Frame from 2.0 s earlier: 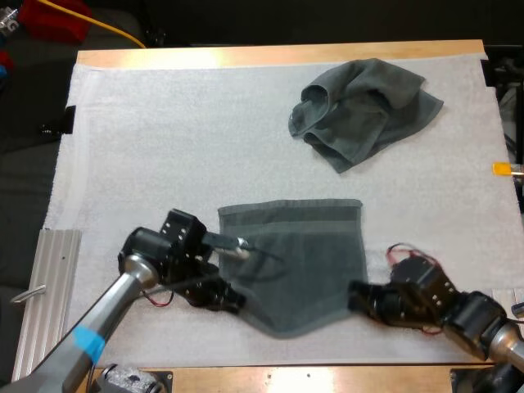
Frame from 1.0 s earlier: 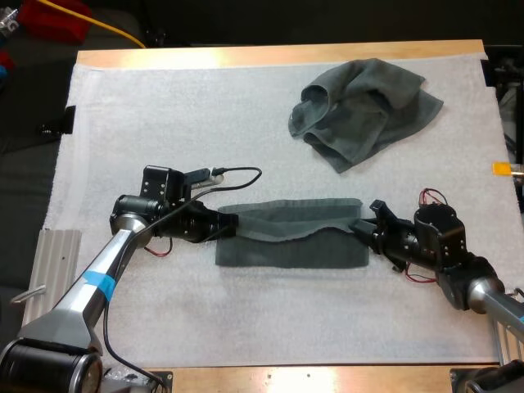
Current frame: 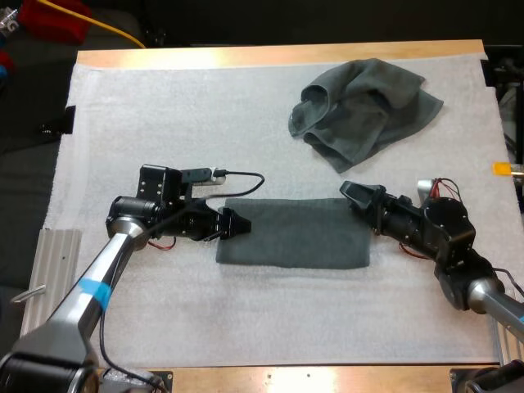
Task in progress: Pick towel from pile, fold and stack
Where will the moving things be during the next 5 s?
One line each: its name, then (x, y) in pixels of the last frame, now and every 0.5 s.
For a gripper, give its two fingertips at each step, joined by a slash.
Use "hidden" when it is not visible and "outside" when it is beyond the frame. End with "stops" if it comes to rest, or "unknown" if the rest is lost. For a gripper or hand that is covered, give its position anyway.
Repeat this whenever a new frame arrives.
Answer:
dark grey towel: (294, 233) (294, 233) (294, 233) (294, 233) (294, 233) (294, 233) (294, 233) (294, 233) (294, 233) (297, 232) (329, 230)
robot's left gripper: (230, 224)/(255, 218) (216, 217)/(244, 217) (203, 238)/(232, 240) (197, 254)/(227, 258) (197, 255)/(227, 259) (197, 258)/(227, 261) (197, 258)/(227, 261) (199, 241)/(229, 244) stops
robot's right gripper: (345, 188)/(360, 194) (347, 209)/(367, 212) (363, 242)/(391, 241) (374, 241)/(406, 231) (367, 245)/(398, 235) (361, 233)/(386, 229) (352, 237)/(374, 237) (349, 235)/(370, 236) (346, 235)/(359, 236) (355, 232)/(356, 232) (391, 224)/(392, 224)

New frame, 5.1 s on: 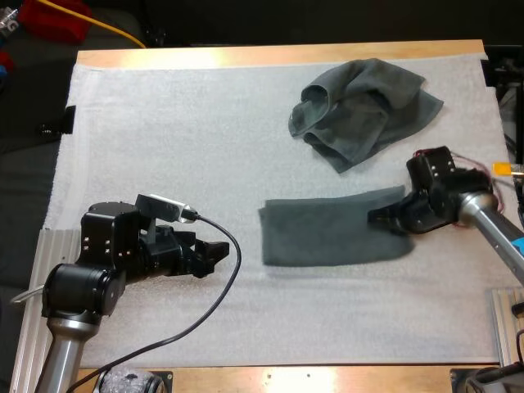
dark grey towel: (337, 229) (351, 226) (335, 227) (325, 229) stops
robot's left gripper: (199, 238)/(229, 242) (199, 238)/(229, 242) (199, 238)/(229, 242) (199, 238)/(229, 242) (203, 239)/(231, 243) (203, 239)/(231, 243) (203, 239)/(231, 243) (203, 239)/(231, 243) (219, 229)/(244, 226) (257, 227)/(284, 221) (282, 229)/(306, 218)
robot's right gripper: (401, 220)/(403, 220) (406, 210)/(407, 209) (347, 213)/(348, 213) (318, 227)/(319, 227) (302, 226)/(317, 225) (275, 235)/(301, 230) (292, 222)/(321, 213) (316, 223)/(348, 208) (323, 223)/(355, 206) stops

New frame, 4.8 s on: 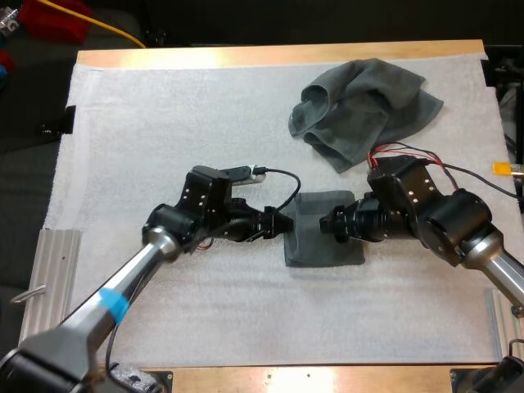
dark grey towel: (323, 229) (323, 229) (323, 229) (324, 229) (302, 230) (265, 232) (208, 234) (162, 230) (138, 228) stops
robot's left gripper: (273, 227)/(299, 219) (287, 230)/(310, 217) (300, 245)/(324, 232) (303, 243)/(322, 232) (309, 241)/(310, 241) (252, 233)/(253, 232) (181, 235)/(183, 235) (132, 228)/(137, 227) (113, 228)/(119, 227) (88, 209)/(126, 202) (103, 188)/(142, 181)
robot's right gripper: (323, 223)/(355, 206) (323, 223)/(355, 206) (323, 223)/(355, 206) (325, 221)/(357, 204) (330, 228)/(362, 211) (315, 227)/(345, 209) (308, 223)/(336, 205) (307, 225)/(334, 207) (304, 229)/(330, 210) (303, 229)/(328, 210) (301, 226)/(326, 207)

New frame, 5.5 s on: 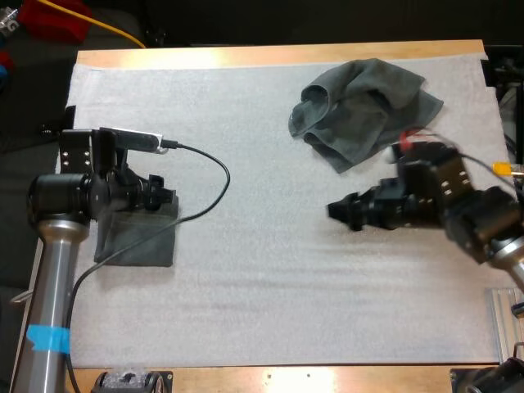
robot's left gripper: (123, 180)/(163, 178) (123, 193)/(164, 191) (123, 194)/(164, 192) (115, 196)/(158, 194) (106, 222)/(151, 221) (98, 267)/(145, 268) (89, 320)/(138, 324) (96, 347)/(144, 355) (102, 344)/(149, 352) (94, 311)/(143, 321) (115, 289)/(160, 296)
robot's right gripper: (334, 207)/(364, 190) (412, 190)/(448, 179) (471, 184)/(515, 175) (494, 191)/outside (505, 210)/outside (510, 252)/outside (499, 304)/outside (498, 325)/outside (501, 317)/outside (490, 296)/outside (482, 282)/outside

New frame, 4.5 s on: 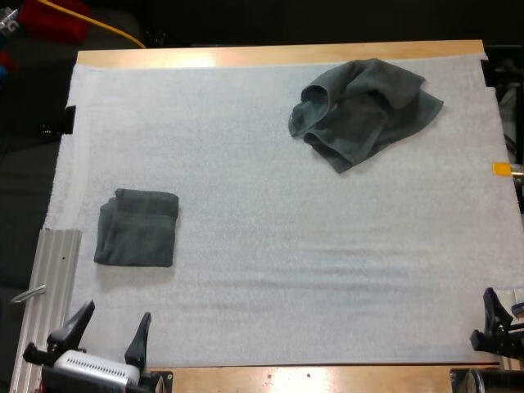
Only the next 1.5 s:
robot's left gripper: (94, 311)/(143, 321) (115, 289)/(160, 296) (121, 288)/(164, 294) (121, 288)/(164, 294)
robot's right gripper: (490, 296)/outside (482, 282)/outside (471, 287)/(518, 283) (471, 287)/(518, 283)

